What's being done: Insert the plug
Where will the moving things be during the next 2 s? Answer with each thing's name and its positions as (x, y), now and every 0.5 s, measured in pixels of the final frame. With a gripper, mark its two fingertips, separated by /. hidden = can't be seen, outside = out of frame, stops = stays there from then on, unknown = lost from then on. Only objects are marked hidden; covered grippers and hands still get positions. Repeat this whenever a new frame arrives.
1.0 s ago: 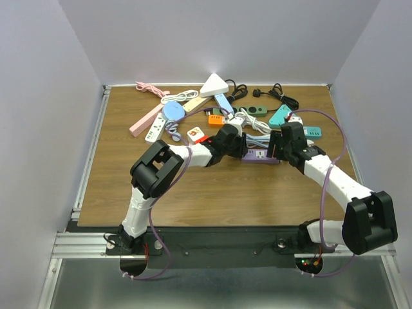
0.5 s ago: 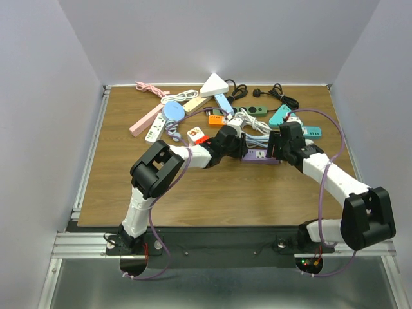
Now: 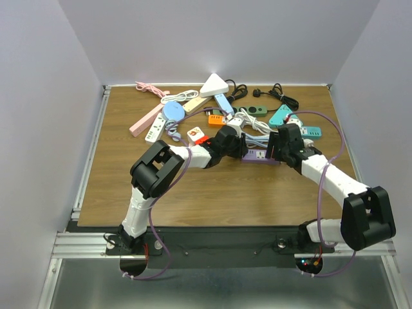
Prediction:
robot's left gripper: (243, 150)/(248, 152) (243, 150)/(248, 151) (244, 151)/(248, 152) (237, 151)/(250, 155) (194, 111)/(216, 111)
robot's right gripper: (269, 152)/(284, 154) (267, 153)/(282, 155) (268, 152)/(284, 155) (271, 126)/(293, 130) (276, 127)/(299, 133)

